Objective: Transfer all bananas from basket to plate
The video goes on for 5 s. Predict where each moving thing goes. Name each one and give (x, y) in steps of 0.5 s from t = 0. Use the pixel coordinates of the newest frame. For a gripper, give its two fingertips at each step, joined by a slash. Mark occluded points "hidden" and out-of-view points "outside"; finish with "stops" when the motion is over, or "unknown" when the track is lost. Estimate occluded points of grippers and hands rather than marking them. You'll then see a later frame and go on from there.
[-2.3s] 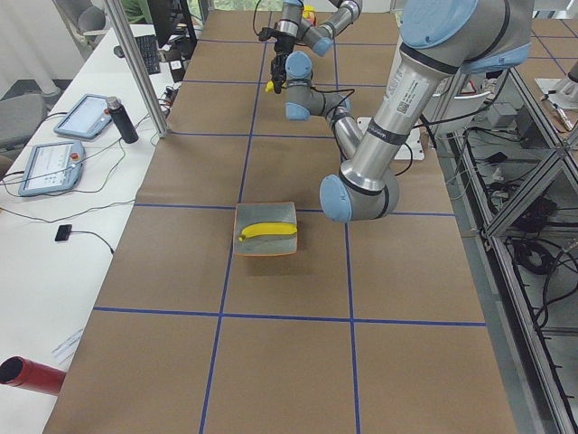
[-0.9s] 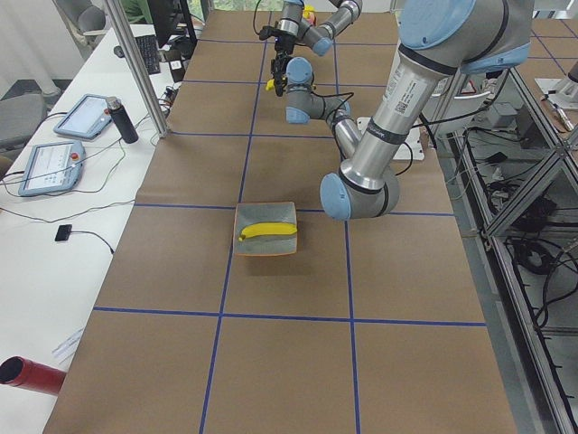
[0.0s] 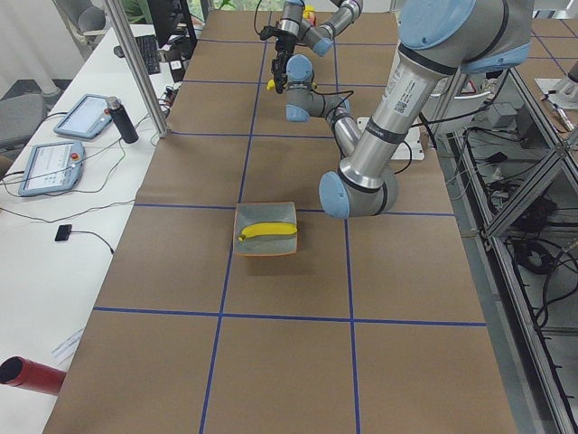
yellow banana: (292, 83) (292, 83) (292, 83) (291, 87) (288, 92) (283, 99) (276, 107) (267, 126) (258, 149) (261, 174) (262, 199)
robot's left gripper: (306, 95)/(304, 77) (306, 94)/(304, 77) (305, 91)/(304, 80) (306, 93)/(305, 82) (306, 94)/(304, 85) (302, 98)/(301, 89) (297, 106)/(295, 97) (287, 124)/(285, 114) (280, 152)/(279, 143) (282, 182)/(282, 175) (283, 205)/(284, 197)
robot's right gripper: (279, 84)/(275, 85) (280, 84)/(275, 85) (280, 84)/(276, 85) (281, 83)/(276, 84) (283, 79)/(276, 82) (276, 74)/(270, 77) (256, 53)/(255, 54) (246, 46)/(250, 43) (250, 45)/(253, 38) stops

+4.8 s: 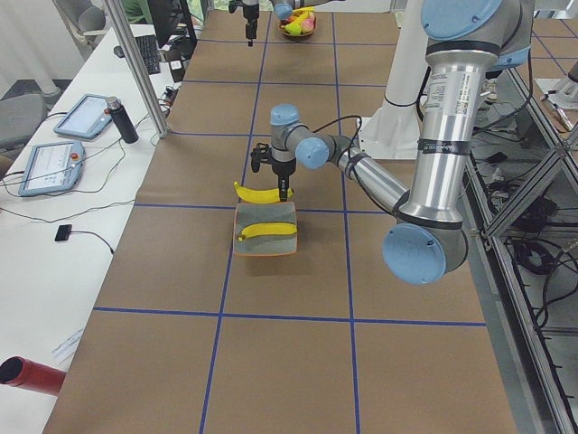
yellow banana: (263, 195) (262, 205) (262, 212) (264, 217) stops
robot's left gripper: (284, 201)/(284, 193) (283, 210)/(283, 203) (281, 216)/(282, 209) (277, 220)/(280, 203) (265, 205)/(269, 188) (258, 177)/(262, 161) stops
robot's right gripper: (251, 46)/(255, 39) (251, 46)/(255, 39) (251, 46)/(255, 39) (251, 46)/(254, 39) (252, 41)/(254, 34) (258, 22)/(256, 13) (273, 7)/outside (288, 9)/outside (293, 11)/(290, 0) (295, 12)/(291, 2) (296, 13)/(293, 5)

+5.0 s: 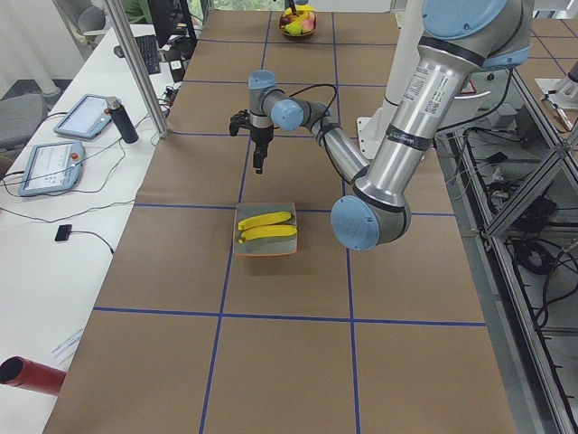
curved yellow banana: (300, 10) (298, 9) (294, 9) (285, 7) (275, 5) (266, 5) (257, 11) (248, 17) (245, 28) (245, 43) (245, 59)
robot's right gripper: (296, 13)/(293, 5) (297, 13)/(294, 7) (293, 12)/(291, 8) (288, 0)/outside outside (259, 5)/(259, 5) (251, 9)/(251, 12) (242, 15)/(242, 17) (234, 20)/(235, 21) (234, 40)/(235, 41) (242, 63)/(243, 65)

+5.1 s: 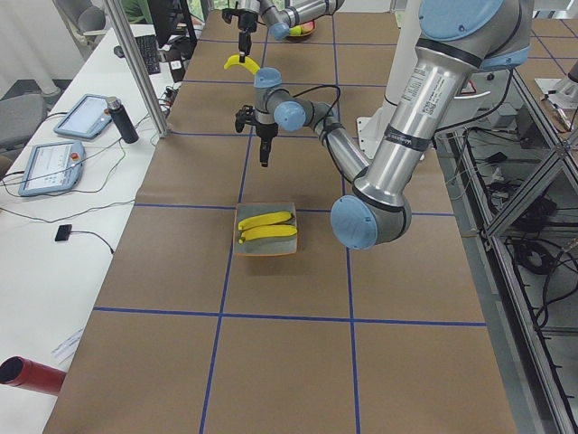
curved yellow banana: (245, 62) (255, 67) (266, 71) (276, 70) (286, 68) (295, 54) (304, 42) (313, 32) (319, 31) stops
robot's left gripper: (266, 164)/(269, 147) (274, 147)/(275, 128) (282, 129)/(285, 108) (294, 115)/(300, 92) (295, 101)/(300, 77) (297, 82)/(297, 55) (308, 64)/(308, 37) (320, 51)/(318, 25) (324, 46)/(321, 20) (329, 46)/(326, 20) (335, 46)/(332, 20)
robot's right gripper: (244, 67)/(246, 69) (255, 77)/(257, 81) (262, 73)/(262, 78) (273, 62)/(272, 69) (281, 55)/(280, 63) (291, 47)/(289, 55) (301, 31)/(300, 41) (308, 25)/(306, 36) (315, 23)/(314, 34) stops

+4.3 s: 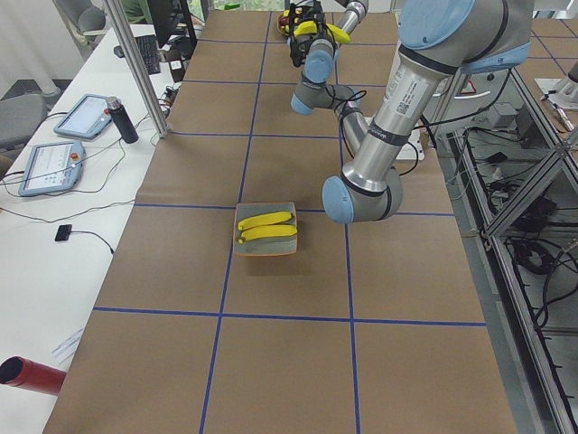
curved yellow banana: (322, 30) (323, 30) (324, 31) (325, 32) (326, 34) (327, 36) (327, 38) (324, 40) (315, 43) (293, 55) (266, 72)
robot's left gripper: (326, 46)/(322, 20) (333, 46)/(330, 20) (336, 46)/(333, 21) (336, 43)/(333, 23) (335, 40)/(334, 27) (336, 42)/(335, 30) (337, 43)/(335, 31) (336, 40)/(334, 30) (328, 42)/(326, 31) (306, 58)/(305, 47) (272, 79)/(272, 68)
robot's right gripper: (316, 22)/(314, 33) (317, 22)/(316, 33) (318, 23)/(317, 35) (319, 25)/(318, 36) (319, 26)/(318, 37) (320, 22)/(319, 38) (321, 16)/(320, 43) (320, 18)/(319, 45) (310, 14)/(308, 40) (277, 11)/(275, 32) (255, 22)/(256, 30)

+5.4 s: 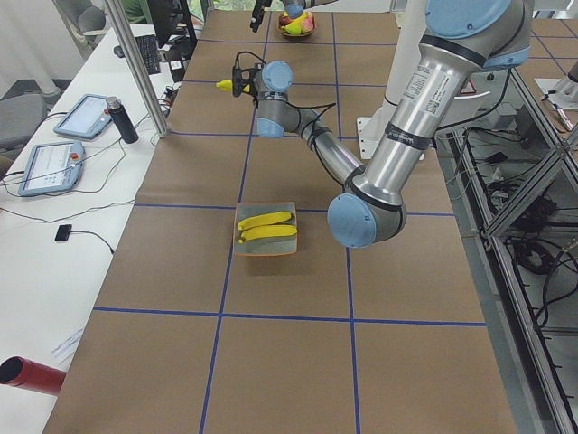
curved yellow banana: (245, 87) (241, 134) (237, 181) (240, 197) (246, 200) (251, 203) (256, 207) (261, 210) (266, 212) stops
robot's left gripper: (241, 113)/(241, 102) (229, 165)/(230, 156) (245, 202)/(244, 193) (252, 205)/(251, 196) (259, 207)/(258, 199) (263, 210)/(262, 201) (267, 212)/(266, 204) (271, 217)/(269, 198) (271, 206)/(270, 185) (266, 193)/(267, 174) (265, 190)/(266, 171)
robot's right gripper: (251, 34)/(254, 34) (258, 41)/(259, 33) (265, 40)/(264, 31) (265, 39)/(265, 30) (265, 39)/(264, 30) (264, 39)/(264, 31) (263, 39)/(263, 31) (263, 39)/(263, 31) (266, 36)/(265, 27) (271, 23)/(268, 14) (279, 13)/(276, 5)

